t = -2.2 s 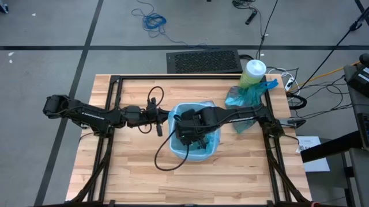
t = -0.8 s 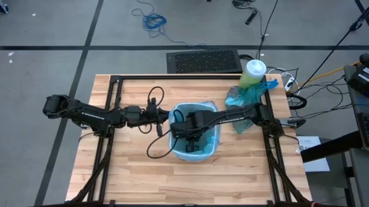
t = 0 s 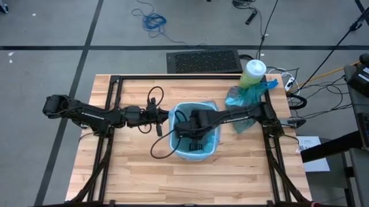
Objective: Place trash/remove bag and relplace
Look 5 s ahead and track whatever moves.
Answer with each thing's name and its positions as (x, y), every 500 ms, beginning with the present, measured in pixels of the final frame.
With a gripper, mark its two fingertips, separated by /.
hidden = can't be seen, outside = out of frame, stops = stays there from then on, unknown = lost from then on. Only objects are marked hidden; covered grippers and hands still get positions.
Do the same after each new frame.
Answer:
robot's left gripper: (175, 113)/(175, 113) (175, 113)/(175, 113) (175, 113)/(175, 113) (175, 113)/(175, 113) (175, 113)/(175, 113) (170, 111)/(170, 111) (167, 110)/(167, 110) (172, 110)/(172, 110) (177, 110)/(177, 110) (177, 110)/(177, 110) (169, 112)/(169, 112)
robot's right gripper: (194, 133)/(194, 133) (192, 137)/(192, 137) (197, 135)/(197, 135) (195, 134)/(195, 134) (190, 123)/(190, 123) (194, 117)/(194, 117) (218, 116)/(218, 116) (222, 114)/(222, 114) (215, 113)/(215, 113) (212, 115)/(212, 115) (221, 119)/(221, 119)

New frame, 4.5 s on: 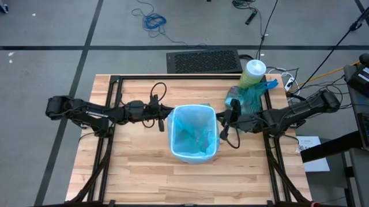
small white trash bin: (194, 134) (194, 134) (194, 134) (194, 134) (192, 133) (186, 129) (183, 125) (184, 119) stops
light blue bin liner: (194, 133) (194, 133) (194, 133) (194, 133) (192, 132) (186, 127) (184, 124) (184, 118) (187, 120) stops
robot's left gripper: (177, 110)/(177, 110) (169, 112)/(169, 112) (162, 138)/(162, 138) (161, 144)/(161, 144) (163, 140)/(163, 140) (165, 132)/(165, 132) (167, 126)/(167, 126) (167, 121)/(167, 121) (168, 123)/(168, 123) (161, 118)/(161, 118) (154, 114)/(154, 114)
robot's right gripper: (212, 115)/(212, 115) (221, 119)/(221, 119) (219, 139)/(219, 139) (222, 152)/(222, 152) (211, 149)/(211, 149) (205, 138)/(205, 138) (200, 136)/(200, 136) (199, 130)/(199, 130) (212, 130)/(212, 130) (225, 117)/(225, 116) (227, 108)/(227, 108)

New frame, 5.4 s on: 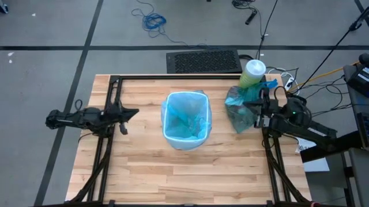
robot's right gripper: (243, 103)/(243, 103) (234, 106)/(234, 106) (231, 107)/(231, 107) stops

